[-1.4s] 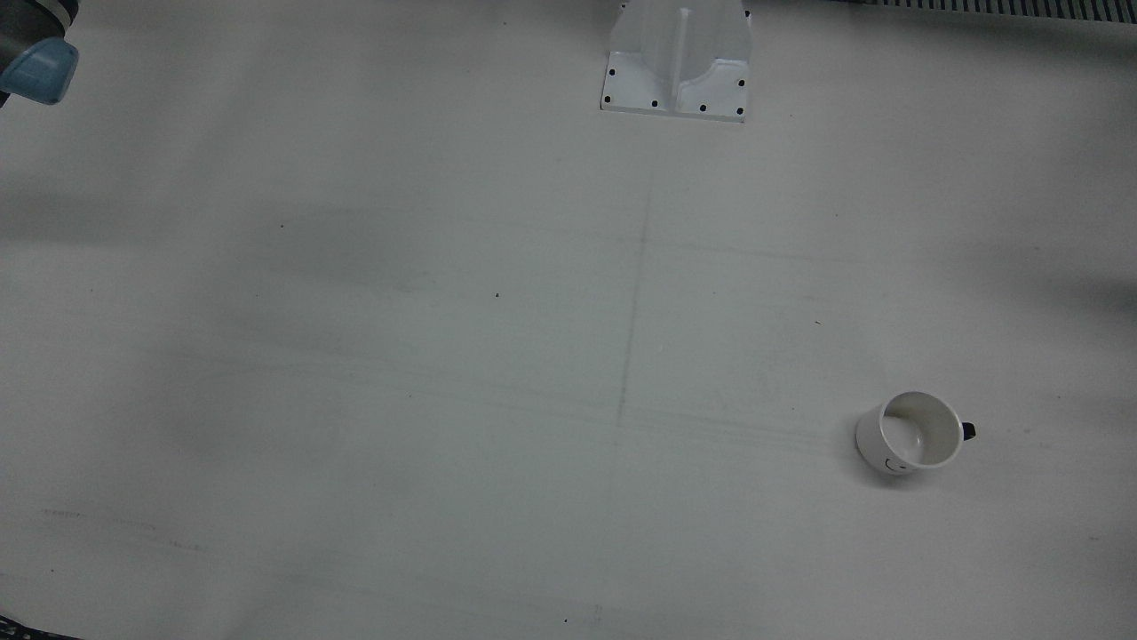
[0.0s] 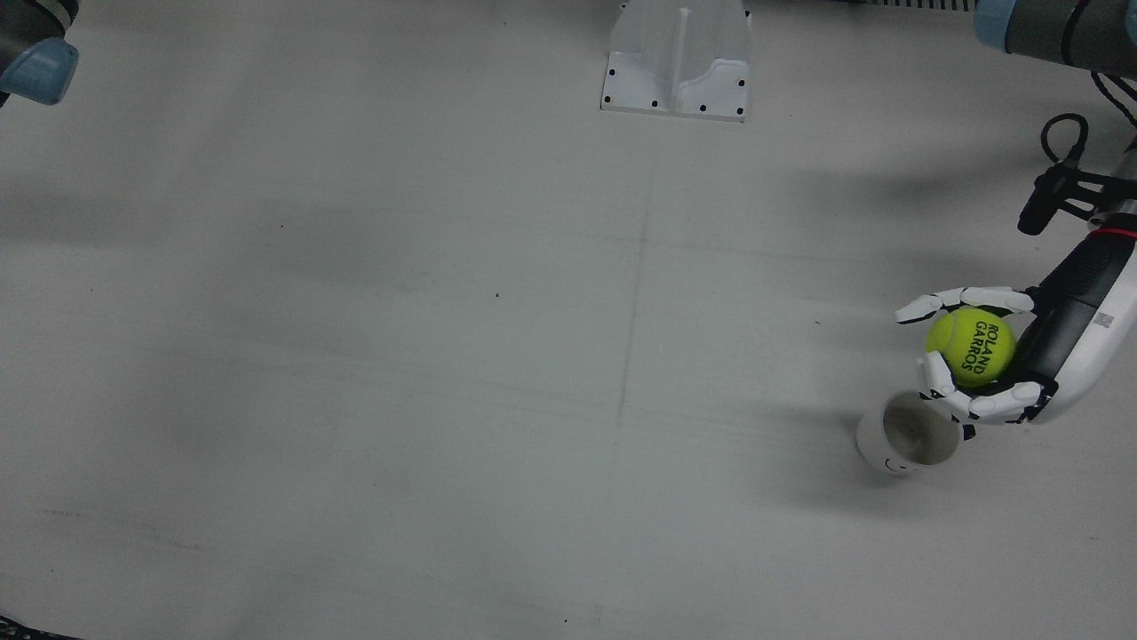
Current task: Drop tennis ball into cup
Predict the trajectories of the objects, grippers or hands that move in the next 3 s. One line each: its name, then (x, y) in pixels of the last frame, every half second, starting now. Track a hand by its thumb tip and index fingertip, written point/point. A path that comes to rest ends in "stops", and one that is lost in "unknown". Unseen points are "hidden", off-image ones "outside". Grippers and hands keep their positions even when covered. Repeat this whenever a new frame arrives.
yellow-green tennis ball: (970, 348) (998, 352) (1012, 353) (1016, 352) (980, 378) (942, 405) (904, 432)
five-fingered robot hand: (897, 318)/(927, 357) (919, 322)/(954, 362) (929, 323)/(967, 364) (931, 322)/(972, 363) (938, 321)/(982, 412) (946, 321)/(991, 463) (954, 320)/(1001, 513)

